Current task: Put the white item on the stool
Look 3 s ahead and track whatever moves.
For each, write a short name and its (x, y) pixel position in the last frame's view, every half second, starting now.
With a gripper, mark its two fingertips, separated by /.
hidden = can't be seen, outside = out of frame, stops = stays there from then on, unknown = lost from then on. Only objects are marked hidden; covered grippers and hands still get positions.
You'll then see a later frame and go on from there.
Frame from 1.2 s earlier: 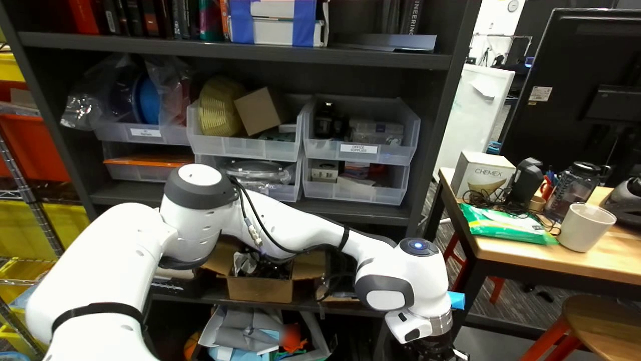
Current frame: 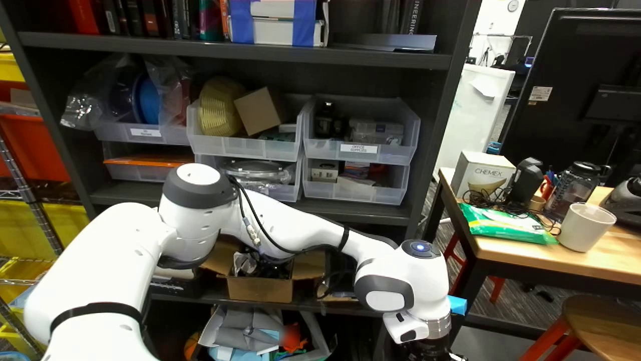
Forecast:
gripper: outside outside (446, 338)/(491, 343) (438, 296)/(482, 284) (413, 257)/(449, 228) (395, 211)/(419, 166) (380, 181)/(392, 128)

